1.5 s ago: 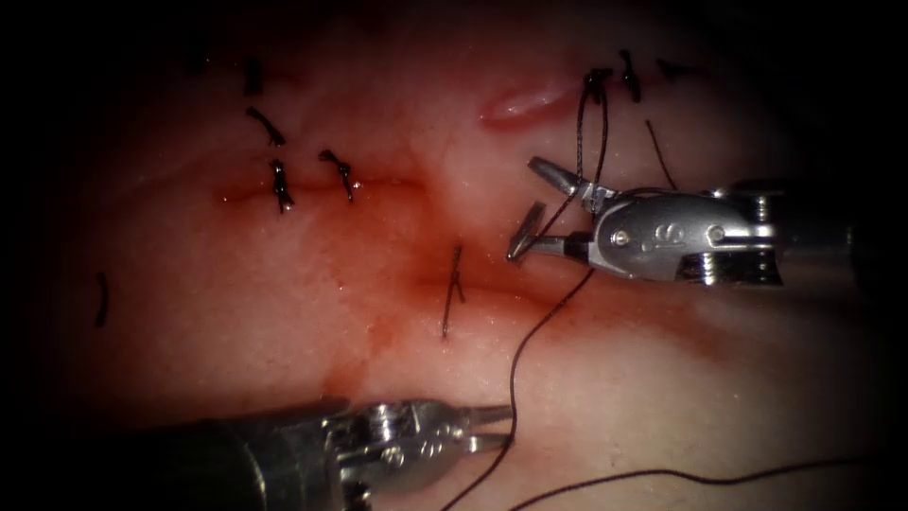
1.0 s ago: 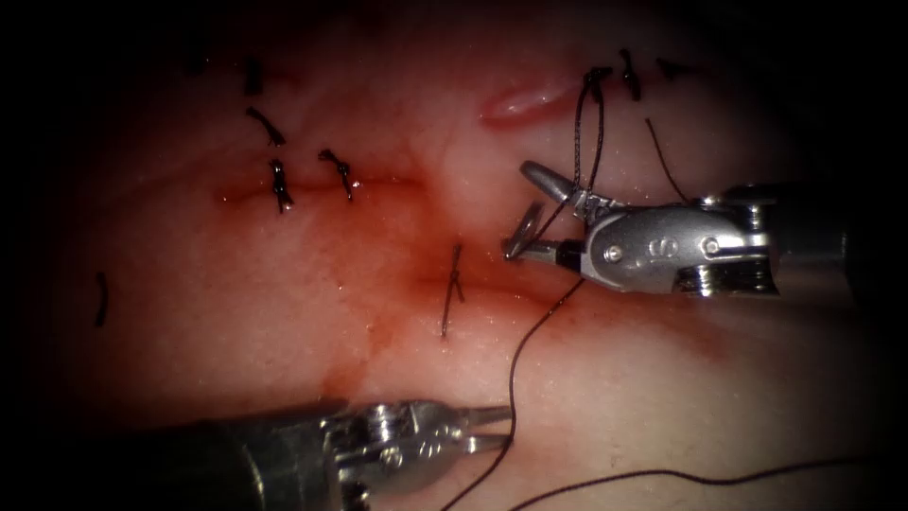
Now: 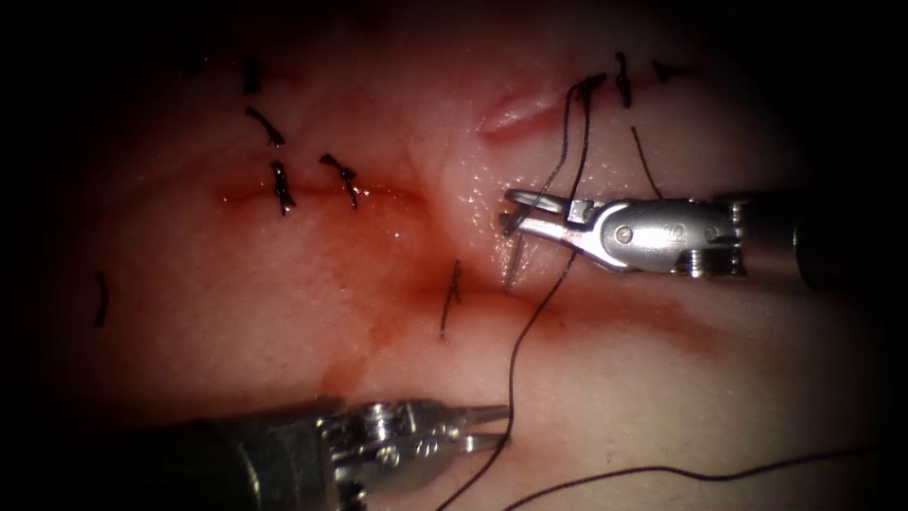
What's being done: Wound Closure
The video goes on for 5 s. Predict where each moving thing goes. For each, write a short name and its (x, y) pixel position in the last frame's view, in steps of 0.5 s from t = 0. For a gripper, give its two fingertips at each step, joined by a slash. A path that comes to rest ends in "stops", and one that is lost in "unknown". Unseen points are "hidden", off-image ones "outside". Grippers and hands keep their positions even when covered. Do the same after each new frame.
curved suture needle: (514, 253) (490, 276) (467, 299) (452, 314) (472, 297) (492, 279) (504, 257) (501, 247) (501, 243) (508, 240) (518, 245)
short black suture thread: (570, 163) (552, 207) (533, 251) (523, 281) (546, 253) (570, 224) (582, 193) (576, 182) (576, 176) (585, 174) (591, 179)
left gripper: (508, 412)/(506, 441) (506, 406)/(505, 434) (504, 399)/(503, 427) (502, 395)/(502, 422) (503, 398)/(503, 425) (503, 400)/(504, 427) (505, 402)/(508, 427) (506, 403)/(508, 427) (508, 403)/(509, 427) (507, 404)/(508, 428) (506, 379)/(507, 400)
right gripper: (506, 194)/(501, 220) (502, 222)/(493, 249) (497, 250)/(486, 278) (498, 271)/(483, 302) (520, 261)/(499, 305) (543, 251)/(515, 308) (565, 230)/(529, 294) (515, 200)/(481, 264) (518, 190)/(480, 254) (515, 192)/(494, 229) (510, 201)/(501, 223)

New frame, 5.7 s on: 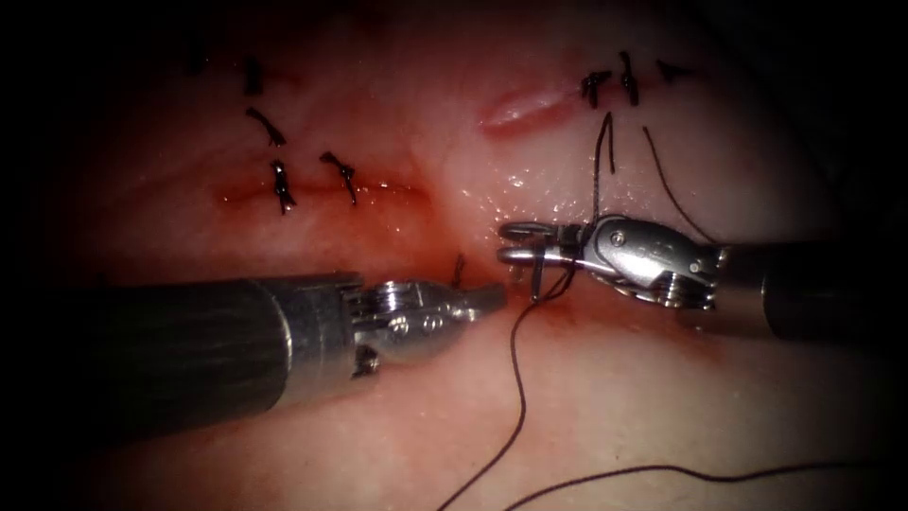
curved suture needle: (539, 267) (514, 277) (488, 288) (477, 292) (474, 292) (509, 322) (507, 311) (503, 290) (508, 285) (514, 245) (521, 196)
short black suture thread: (592, 197) (567, 203) (543, 209) (532, 212) (530, 213) (578, 274) (574, 259) (573, 219) (586, 222) (578, 161) (565, 84)
long black suture thread: (516, 386) (506, 387) (495, 387) (490, 387) (490, 387) (500, 394) stops
left gripper: (504, 290)/(505, 301) (496, 316)/(497, 327) (488, 342)/(489, 353) (484, 353)/(484, 364) (483, 353)/(483, 365) (490, 360)/(490, 370) (485, 359)/(485, 370) stops
right gripper: (499, 230)/(498, 254) (486, 239)/(483, 262) (473, 249)/(468, 271) (468, 255)/(463, 276) (468, 258)/(463, 279) (506, 256)/(495, 319) (541, 256)/(519, 330) (532, 205)/(507, 275) (515, 227)/(502, 258) (510, 196)/(501, 216) (507, 152)/(502, 168)

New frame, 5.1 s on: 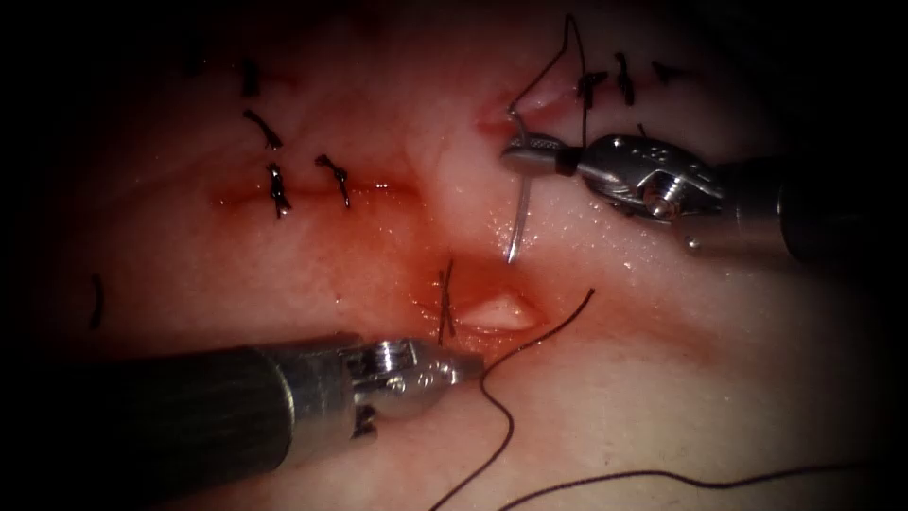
curved suture needle: (522, 186) (518, 182) (484, 189) (463, 193) (463, 194) (463, 194) (463, 194) (467, 184) (499, 176) (522, 189) (517, 205)
short black suture thread: (562, 68) (556, 65) (501, 78) (471, 85) (480, 81) (490, 78) (486, 81) (489, 82) (527, 81) (554, 87) (553, 98)
right gripper: (506, 143)/(502, 159) (501, 154)/(498, 165) (482, 173)/(480, 181) (480, 174)/(464, 192) (495, 158)/(454, 195) (509, 142)/(444, 197) (513, 150)/(454, 204) (505, 153)/(464, 200) (501, 146)/(480, 179) (497, 157)/(487, 177) (486, 181)/(481, 196)

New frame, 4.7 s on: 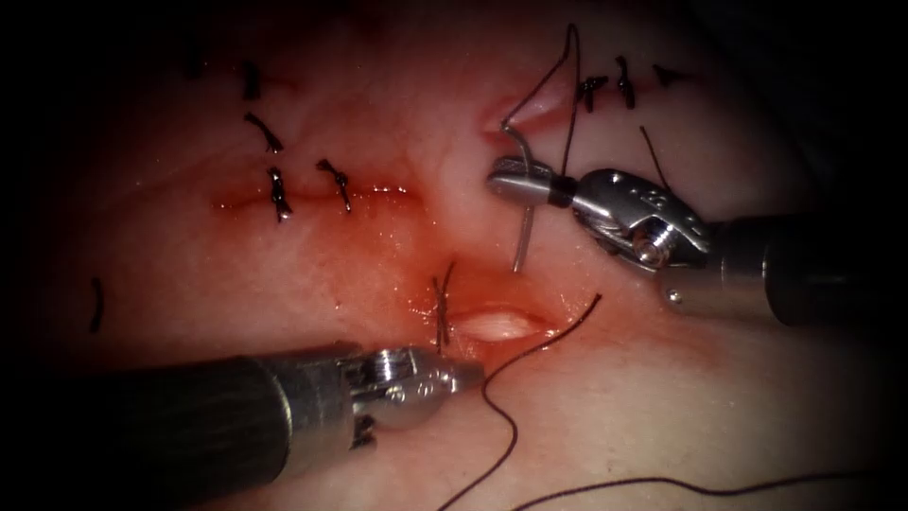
curved suture needle: (525, 197) (512, 211) (498, 224) (485, 237) (497, 260) (503, 259) (506, 255) (506, 254) (502, 269) (498, 283) (495, 294)
short black suture thread: (559, 91) (550, 103) (540, 114) (531, 126) (543, 113) (556, 107) (560, 102) (558, 99) (555, 117) (552, 134) (552, 146)
long black suture thread: (501, 396) (499, 396) (497, 396) (495, 396) (487, 385) (487, 377) stops
left gripper: (482, 368)/(482, 379) (482, 369)/(482, 380) (482, 370)/(482, 381) (482, 372)/(482, 382) (466, 371)/(468, 384) (463, 370)/(464, 385) (465, 369)/(467, 383) (464, 370)/(465, 385) (450, 371)/(451, 386) (436, 373)/(436, 387) (430, 370)/(429, 387)
right gripper: (494, 166)/(488, 183) (481, 190)/(477, 205) (468, 214)/(465, 227) (455, 238)/(454, 248) (451, 216)/(450, 238) (488, 185)/(471, 224) (509, 159)/(488, 204) (498, 146)/(470, 193) (492, 175)/(474, 208) (487, 204)/(478, 222) (497, 225)/(497, 235)

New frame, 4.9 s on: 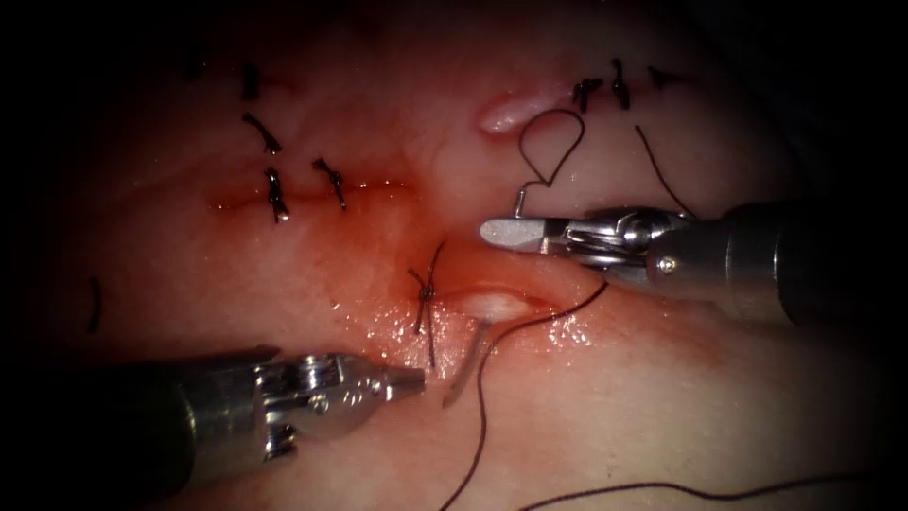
curved suture needle: (495, 295) (496, 291) (498, 287) (503, 288) (506, 302) (488, 341) (444, 317) (400, 294) (385, 248) (385, 241) (389, 249)
short black suture thread: (550, 148) (557, 140) (562, 133) (561, 133) (559, 143) (546, 158) (522, 194) (498, 231) (472, 227) stops
long black suture thread: (488, 375) (490, 370) (493, 366) (497, 367) (499, 369) (501, 365) (501, 364) (501, 363) (496, 365) (546, 423) (609, 444)
left gripper: (424, 373)/(424, 387) (453, 357)/(448, 386) (479, 342)/(470, 382) (488, 336)/(485, 366) (494, 342)/(491, 366) (488, 353)/(481, 375) (439, 335)/(434, 365) (390, 317)/(387, 355) (382, 285)/(381, 321) (384, 280)/(385, 316) (388, 291)/(388, 326)
right gripper: (482, 227)/(481, 234) (557, 216)/(561, 239) (618, 213)/(626, 252) (621, 243)/(626, 299) (636, 284)/(641, 356) (585, 366)/(597, 449) (544, 356)/(550, 403) (504, 345)/(504, 358) (450, 351)/(450, 364) (525, 456)/(532, 470) (637, 505)/(649, 508)

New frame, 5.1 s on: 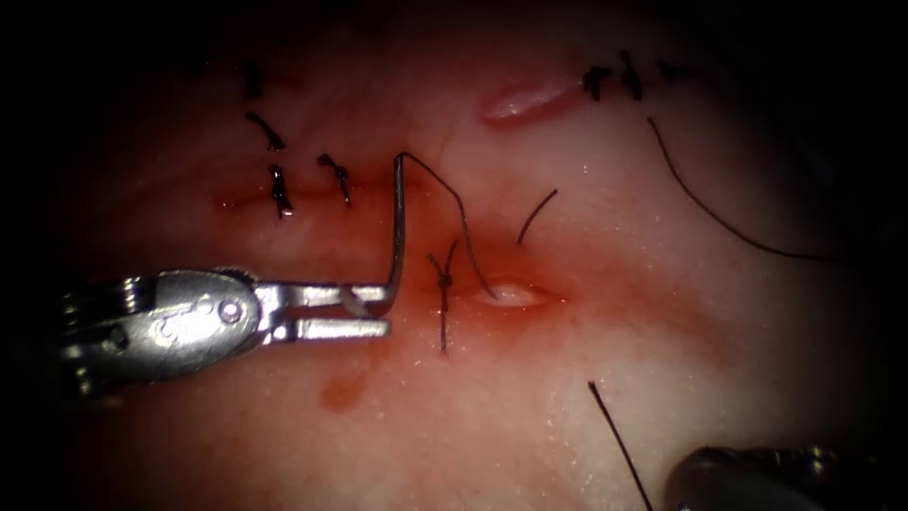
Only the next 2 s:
curved suture needle: (390, 251) (366, 273) (353, 280) (356, 268) (360, 256)
short black suture thread: (470, 229) (458, 241) (451, 248) stops
long black suture thread: (621, 446) (644, 444) (658, 443) stops
left gripper: (389, 294)/(389, 328) (362, 323)/(362, 356) (348, 334)/(348, 367) (352, 319)/(353, 350) (357, 303)/(358, 333)
right gripper: (660, 509)/(672, 509) (631, 367)/(641, 425) (613, 272)/(618, 363) (611, 249)/(611, 338) (609, 226)/(603, 313)

